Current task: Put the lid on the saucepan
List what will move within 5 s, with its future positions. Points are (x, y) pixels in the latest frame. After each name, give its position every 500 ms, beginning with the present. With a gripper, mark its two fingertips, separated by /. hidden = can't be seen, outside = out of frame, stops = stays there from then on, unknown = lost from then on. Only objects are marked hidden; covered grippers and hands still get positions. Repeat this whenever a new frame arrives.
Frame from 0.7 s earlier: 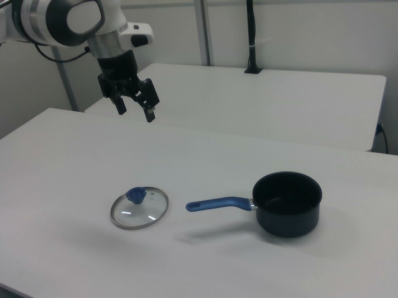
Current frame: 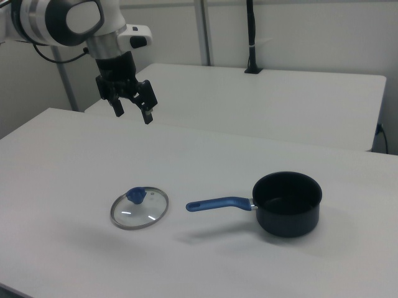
glass lid with blue knob: (139, 207) (139, 207) (139, 207) (150, 192) (169, 165) (188, 137) (249, 163) (276, 178) (286, 188) (287, 193) (288, 194)
gripper: (149, 122)/(123, 116) (145, 149)/(113, 148) (137, 185)/(122, 174) (141, 205)/(133, 191) (148, 196)/(143, 187) (190, 140)/(186, 132) (253, 163)/(249, 152) (282, 186)/(278, 175) (287, 191)/(283, 180) (288, 195)/(281, 176) (292, 181)/(282, 157)

